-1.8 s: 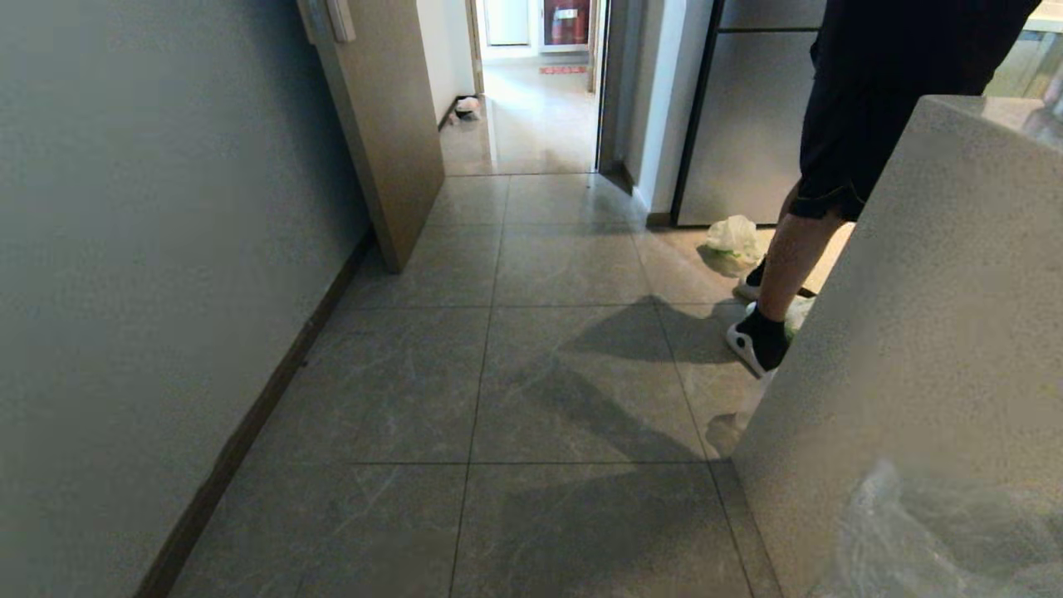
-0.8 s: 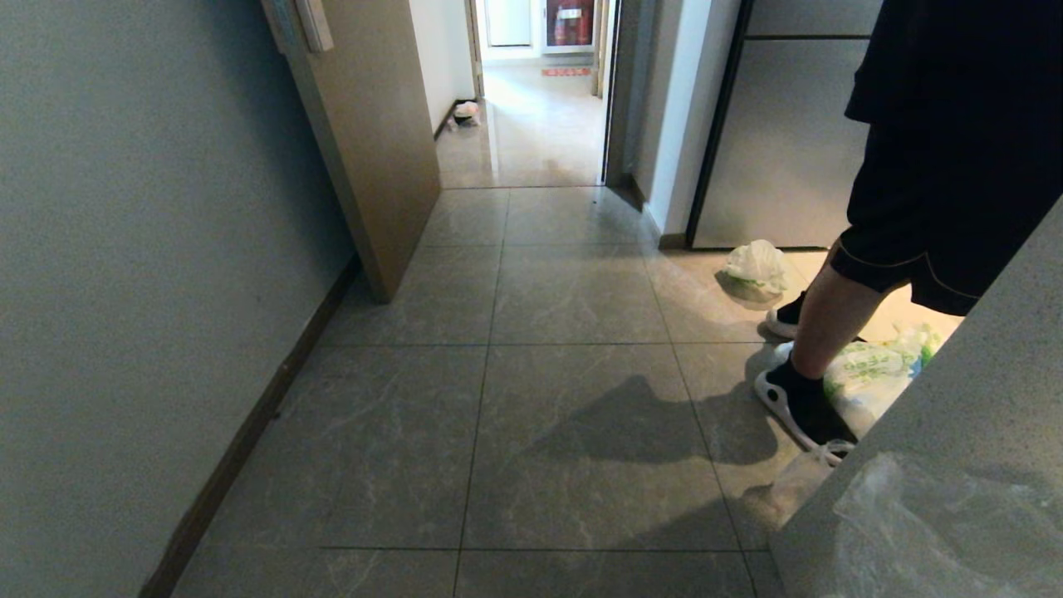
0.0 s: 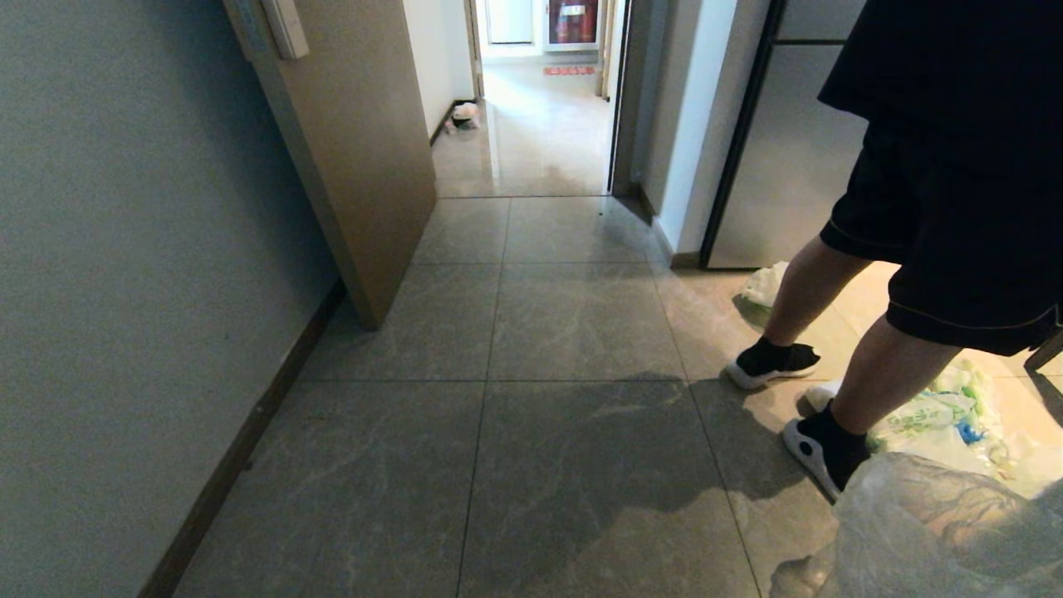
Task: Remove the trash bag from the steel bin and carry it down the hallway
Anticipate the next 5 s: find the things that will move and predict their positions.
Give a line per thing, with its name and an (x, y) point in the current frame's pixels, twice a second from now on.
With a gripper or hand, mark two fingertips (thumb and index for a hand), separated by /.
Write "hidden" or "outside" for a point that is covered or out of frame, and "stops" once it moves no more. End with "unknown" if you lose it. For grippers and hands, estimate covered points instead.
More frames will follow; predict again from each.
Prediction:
steel refrigerator door: (829, 154) (848, 166) (867, 178) (888, 193) (915, 226) (957, 301) (998, 375) (1035, 430) (1053, 440) hidden hidden
human hand: outside outside (845, 54)/(825, 66) (864, 69)/(843, 74) (885, 106)/(857, 101) outside outside outside outside outside outside

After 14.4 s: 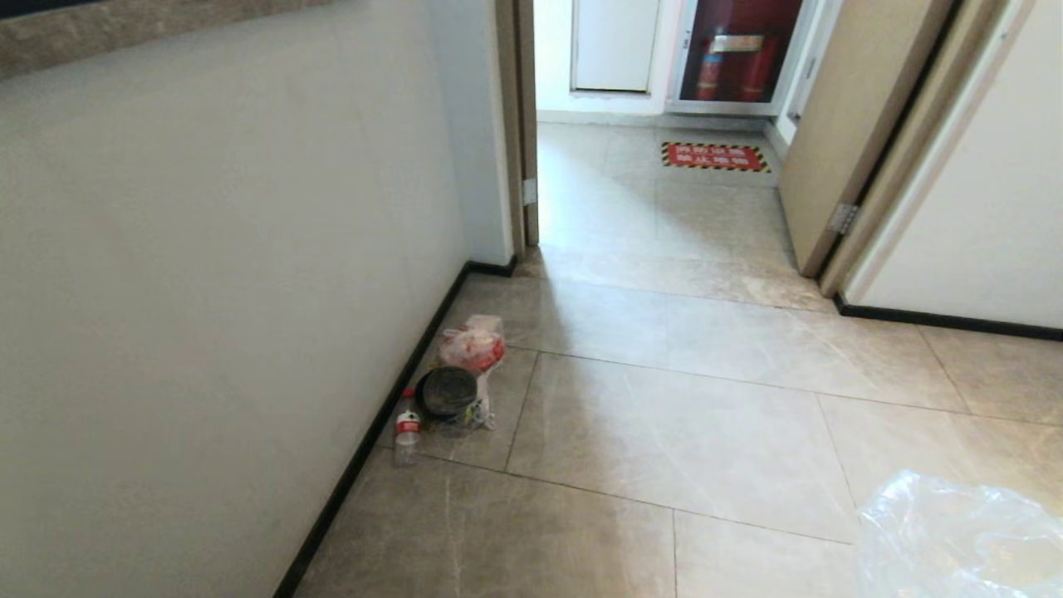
translucent plastic trash bag: (962, 555) (957, 553) (953, 551) (953, 547) (952, 550) (947, 547) (948, 547) (941, 543) (935, 538) (933, 534) (928, 531)

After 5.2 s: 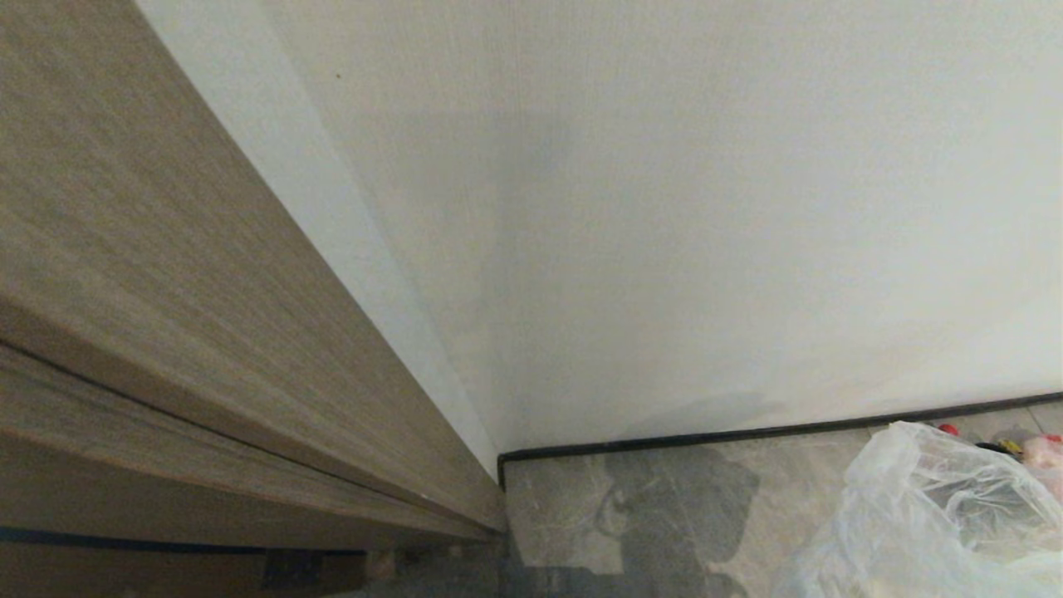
translucent plastic trash bag: (928, 530) (922, 527) (925, 523) (928, 518) (925, 509) (896, 482) (837, 469) (776, 476) (741, 453) (747, 461) (800, 483)
robot's right gripper: outside outside outside outside outside (946, 442)/(948, 441) (887, 473)/(889, 472) (815, 450)/(816, 450) (777, 463)/(806, 445) (790, 478)/(843, 446) (871, 490)/(947, 467)

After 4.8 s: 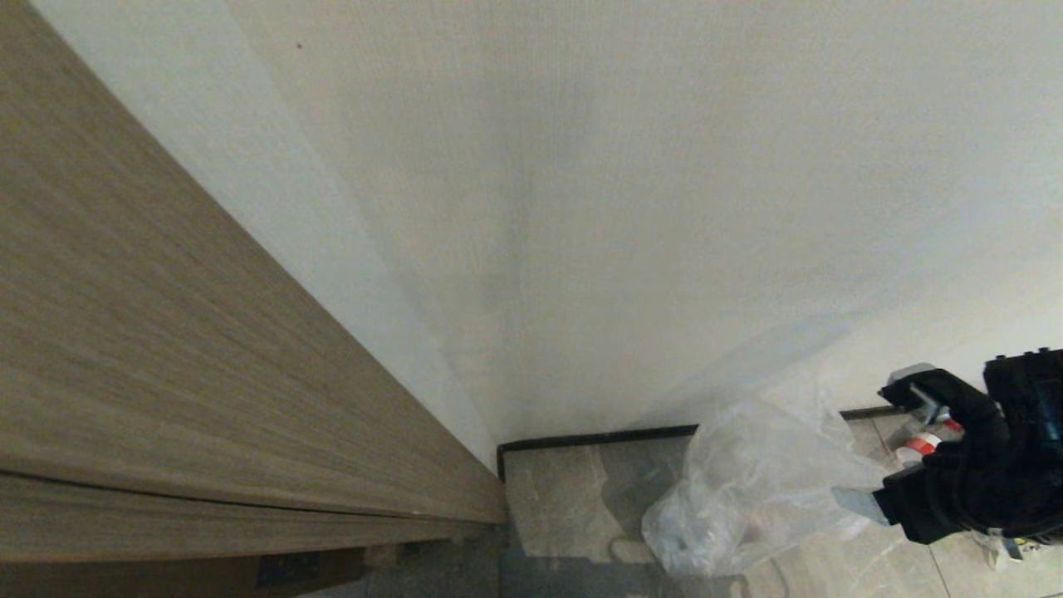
translucent plastic trash bag: (762, 485) (857, 479) (919, 509) (924, 526) (920, 541) (917, 555) (894, 578) (903, 564) (907, 575) (904, 592) (910, 596)
robot's right gripper: (833, 489)/(902, 459) (950, 508)/(1003, 498) (1037, 554)/(1040, 553) outside outside stops

